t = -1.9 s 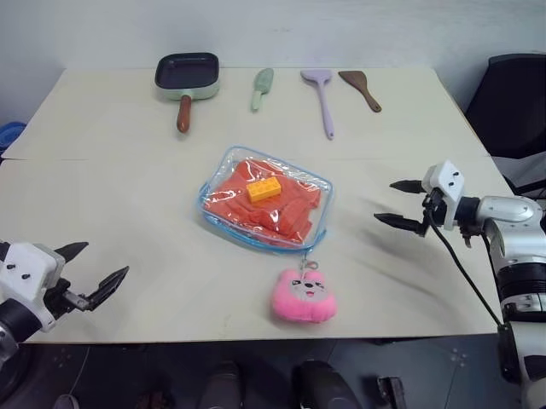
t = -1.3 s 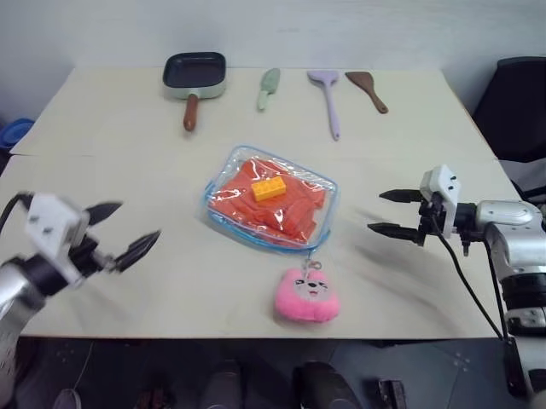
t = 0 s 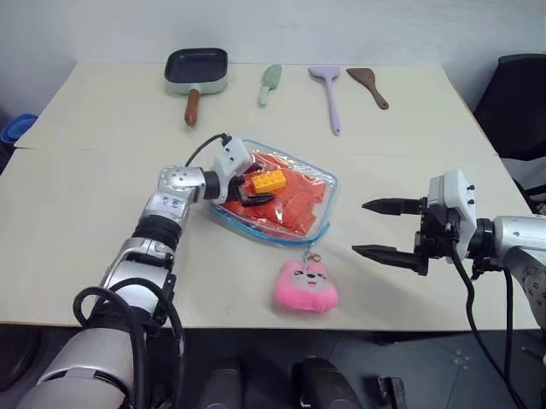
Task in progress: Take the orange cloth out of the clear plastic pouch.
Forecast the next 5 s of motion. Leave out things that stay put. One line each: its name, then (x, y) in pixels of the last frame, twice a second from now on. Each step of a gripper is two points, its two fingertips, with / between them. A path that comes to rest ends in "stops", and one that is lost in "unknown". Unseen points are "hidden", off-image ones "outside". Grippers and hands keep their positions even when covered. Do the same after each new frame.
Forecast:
yellow toy brick: (269, 181) (254, 177) (180, 193) (90, 232) (85, 256) (80, 268) stops
clear pouch with blue trim: (266, 193) (266, 193) (266, 193) (266, 193) (266, 193) (266, 193) (266, 193) (266, 192) (270, 194) (280, 202) (279, 204)
orange cloth: (264, 193) (264, 193) (264, 193) (264, 193) (264, 193) (264, 193) (264, 193) (264, 192) (269, 194) (278, 201) (277, 203)
pink plush keychain: (305, 287) (303, 286) (300, 285) (300, 285) (300, 285) (300, 285) (300, 285) (300, 284) (308, 277) (327, 268) (327, 270)
left gripper: (263, 166)/(276, 197) (250, 168)/(261, 186) (178, 188)/(191, 200) (97, 217)/(117, 228) (100, 208)/(136, 231) (145, 192)/(169, 229) (188, 176)/(190, 216) (208, 185)/(206, 210) (221, 206)/(221, 210) (246, 228)/(247, 233) (248, 237)/(249, 253)
right gripper: (361, 205)/(352, 247) (357, 208)/(348, 250) (340, 211)/(336, 253) (322, 211)/(322, 251) (322, 209)/(321, 248) (327, 209)/(325, 248) (336, 212)/(330, 251) (338, 214)/(330, 252) (337, 215)/(329, 254) (337, 217)/(330, 256) (346, 217)/(338, 256)

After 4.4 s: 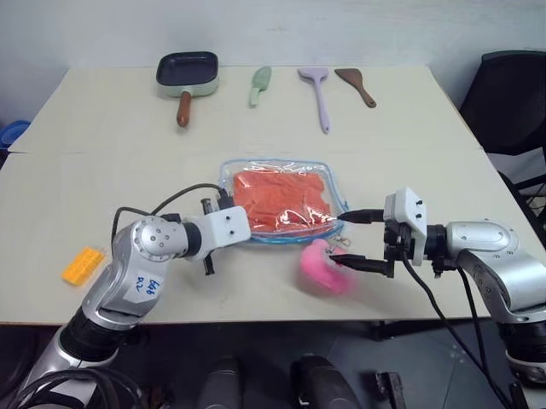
pink plush keychain: (328, 268) (326, 270) (329, 270) (329, 270) (322, 270) (313, 268) (305, 267) (281, 266) (255, 264) (227, 265) (166, 272)
left gripper: (247, 225)/(249, 229) (238, 238)/(240, 250) (286, 233)/(284, 265) (315, 249)/(309, 277) (311, 262)/(306, 281) (298, 262)/(295, 270) (288, 262)/(285, 270) (262, 261)/(261, 270) (235, 260)/(235, 270) (206, 264)/(208, 273) (138, 268)/(142, 278)
right gripper: (336, 217)/(328, 256) (343, 217)/(334, 256) (357, 216)/(351, 255) (363, 207)/(356, 247) (350, 203)/(344, 242) (336, 202)/(332, 236) (330, 207)/(330, 230) (331, 211)/(333, 223) (334, 214)/(338, 219) (336, 212)/(340, 217) (338, 213)/(343, 218)

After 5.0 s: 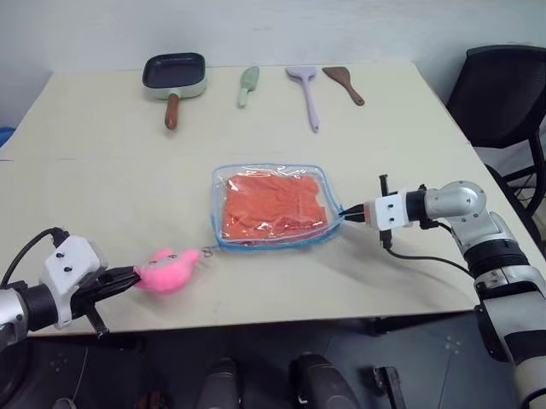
clear pouch with blue trim: (275, 206) (275, 208) (280, 209) (282, 207) (282, 207) (285, 205) (286, 202) (285, 200) stops
orange cloth: (272, 207) (272, 208) (277, 208) (279, 207) (281, 207) (283, 204) stops
pink plush keychain: (166, 272) (189, 265) (211, 279) (210, 275) (212, 273) (222, 272) (228, 268) stops
left gripper: (138, 268)/(142, 278) (148, 254)/(166, 279) (221, 211)/(227, 245) (236, 222)/(237, 252) (242, 226)/(242, 245) (247, 223)/(248, 228) (254, 215)/(255, 220) stops
right gripper: (338, 213)/(343, 218) (339, 200)/(342, 236) (330, 219)/(334, 260) (333, 231)/(333, 273) (334, 232)/(334, 274) (323, 230)/(322, 259) (298, 226)/(295, 239) (286, 221)/(284, 239) (288, 217)/(287, 232) (292, 215)/(292, 230) (283, 220)/(284, 226)

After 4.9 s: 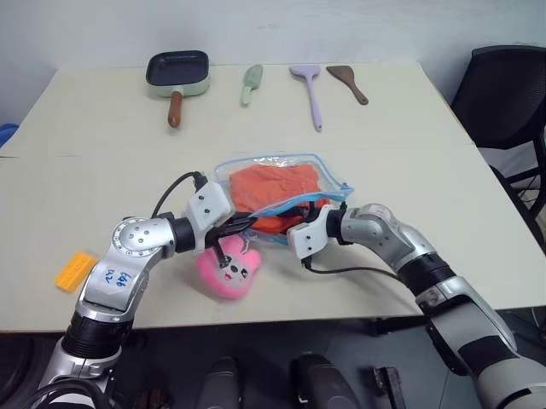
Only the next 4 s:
orange cloth: (278, 199) (290, 218) (316, 236) (363, 212) (384, 198) (397, 189) (410, 180) (406, 185) (400, 192)
left gripper: (256, 214)/(258, 218) (249, 210)/(251, 214) (242, 206)/(244, 210) (239, 217)/(241, 221) (240, 223)/(243, 227) (242, 226)/(245, 231) (245, 229)/(247, 234) (236, 225)/(241, 241) (213, 207)/(226, 240)
right gripper: (279, 215)/(281, 221) (297, 242)/(299, 248) (336, 252)/(339, 256) (378, 225)/(379, 229) (392, 212)/(393, 217) (401, 204)/(400, 209) (409, 197)/(408, 202) (414, 195)/(404, 221) (436, 187)/(422, 224)

